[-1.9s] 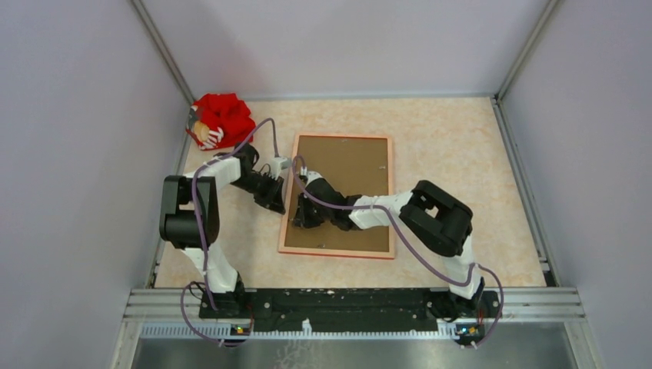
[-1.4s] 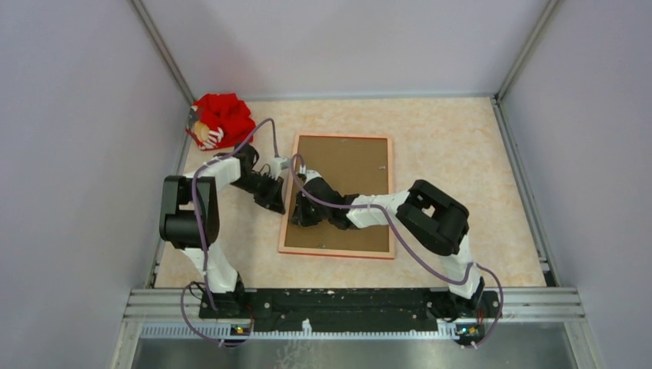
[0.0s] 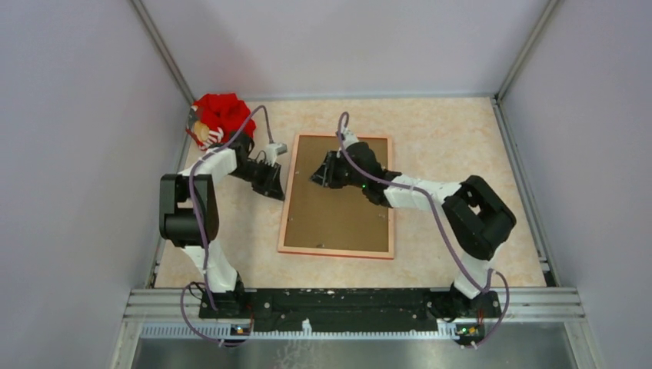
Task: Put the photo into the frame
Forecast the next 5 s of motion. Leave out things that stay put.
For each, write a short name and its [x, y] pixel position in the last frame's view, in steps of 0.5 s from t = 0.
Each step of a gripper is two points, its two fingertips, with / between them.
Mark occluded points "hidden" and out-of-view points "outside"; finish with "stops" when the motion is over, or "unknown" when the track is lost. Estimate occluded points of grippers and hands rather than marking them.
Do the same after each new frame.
wooden picture frame with brown backing: [340, 194] [340, 194] [341, 194] [341, 194] [341, 194] [341, 194] [340, 193] [343, 196] [351, 200] stops
robot's left gripper: [283, 198]/[285, 199] [288, 191]/[290, 191] [289, 191]/[290, 191] [289, 191]/[290, 191] [289, 191]/[290, 191] [289, 191]/[290, 191] [288, 191]/[290, 191] [289, 199]/[290, 199] [297, 207]/[298, 208] [306, 214]/[307, 215] [317, 234]/[319, 238]
robot's right gripper: [310, 178]/[315, 178] [307, 177]/[315, 178] [294, 173]/[301, 175] [293, 173]/[299, 175] [293, 171]/[298, 174] [293, 170]/[297, 173] [293, 171]/[296, 173] [316, 157]/[326, 164] [393, 139]/[411, 151] [374, 138]/[391, 148] [332, 130]/[350, 136]

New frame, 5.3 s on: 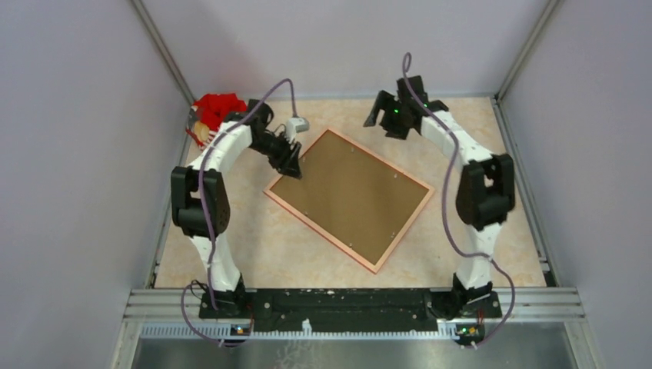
robot's left gripper: [296, 171]/[301, 177] [270, 167]/[277, 169] [279, 182]/[282, 183] [278, 212]/[280, 213] [280, 196]/[282, 197] stops
robot's right gripper: [365, 126]/[385, 135] [395, 202]/[415, 213] [394, 213]/[412, 226] [401, 177]/[419, 188] [353, 147]/[365, 152] [299, 175]/[309, 176] [286, 183]/[295, 185] stops

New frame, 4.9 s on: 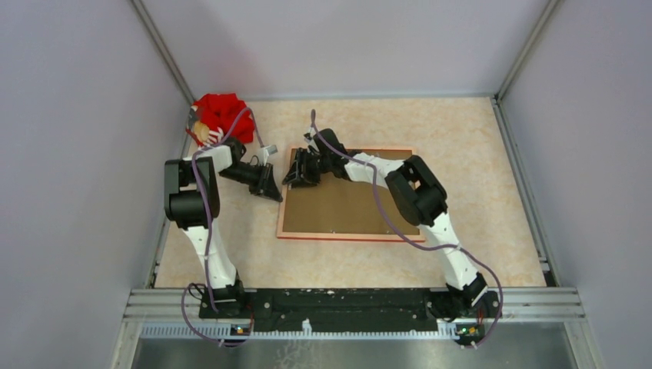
wooden picture frame with brown backing: [351, 193] [350, 192] [349, 191] [349, 191] [349, 191] [348, 189] [345, 186] [359, 183] [359, 183] [359, 183] [373, 206]
robot's left gripper: [282, 199]/[283, 199] [282, 199]/[282, 199] [280, 199]/[280, 199] [280, 199]/[281, 199] [280, 199]/[281, 199] [280, 199]/[281, 199] [278, 198]/[279, 198] [294, 213]/[296, 214] [289, 142]/[295, 146] [302, 151]/[304, 152] [306, 195]/[306, 195]
robot's right gripper: [283, 184]/[291, 187] [284, 183]/[290, 187] [281, 182]/[288, 186] [281, 189]/[287, 193] [285, 184]/[291, 188] [280, 184]/[287, 188] [277, 182]/[283, 186] [320, 178]/[326, 183] [334, 161]/[340, 165] [328, 162]/[333, 166] [332, 185]/[337, 189]

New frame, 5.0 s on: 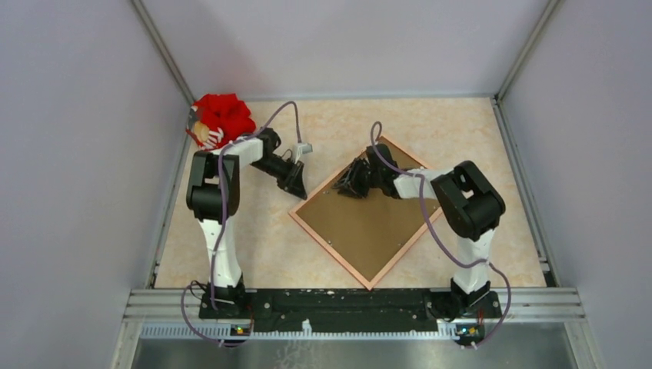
robot's left gripper: [306, 197]/[307, 197] [307, 204]/[307, 204] [306, 204]/[307, 204] [306, 204]/[307, 204] [306, 204]/[307, 205] [305, 204]/[306, 205] [305, 204]/[306, 205] [309, 183]/[312, 185] [325, 179]/[328, 180] stops
robot's right gripper: [333, 187]/[338, 191] [327, 200]/[333, 204] [325, 195]/[330, 199] [325, 195]/[330, 199] [322, 190]/[327, 194] [320, 190]/[323, 194] [318, 189]/[322, 192] [332, 175]/[337, 178] [351, 161]/[358, 166] [350, 153]/[356, 158] [349, 151]/[355, 155]

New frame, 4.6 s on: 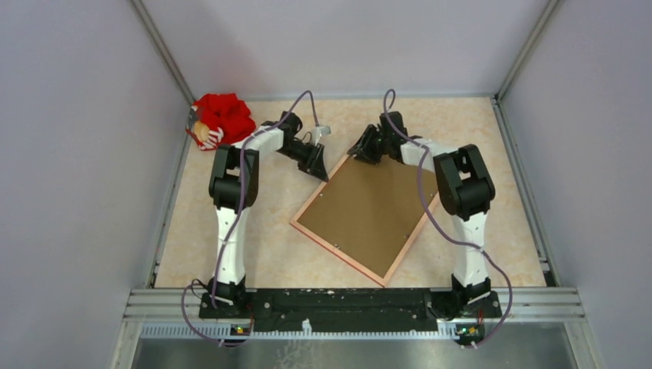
robot's left gripper: [326, 179]/[328, 180] [327, 180]/[328, 180] [328, 182]/[329, 183] [314, 192]/[317, 193] [317, 183]/[319, 182] stops
robot's right gripper: [350, 153]/[356, 157] [349, 151]/[355, 155] [341, 149]/[346, 153] [323, 170]/[328, 172] [325, 164]/[331, 167] [322, 167]/[327, 170] [319, 168]/[325, 171] [365, 146]/[372, 151] [375, 141]/[382, 146] [374, 140]/[381, 145] [346, 156]/[350, 158]

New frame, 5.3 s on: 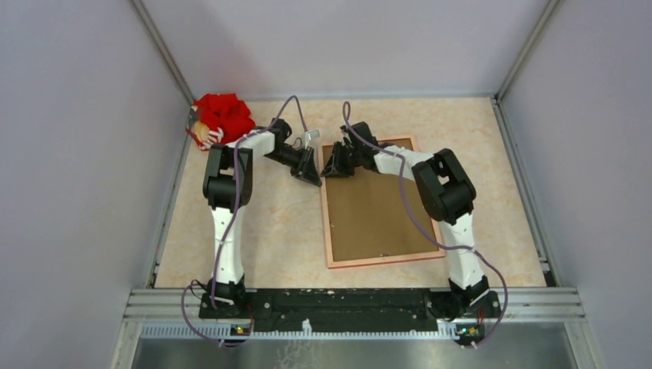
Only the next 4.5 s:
robot's left gripper: [321, 184]/[322, 184] [313, 182]/[314, 182] [308, 180]/[310, 180] [319, 187]/[320, 186] [321, 185]/[323, 185] [322, 184]/[324, 184] [322, 184]/[324, 184] [321, 184]/[323, 184] [298, 173]/[303, 172] [271, 173]/[278, 172]
robot's right gripper: [323, 174]/[326, 175] [318, 168]/[330, 172] [322, 160]/[336, 162] [326, 166]/[334, 168] [326, 173]/[332, 175] [326, 176]/[331, 178] [324, 175]/[328, 177] [323, 174]/[327, 177] [317, 175]/[331, 179] [313, 195]/[327, 193]

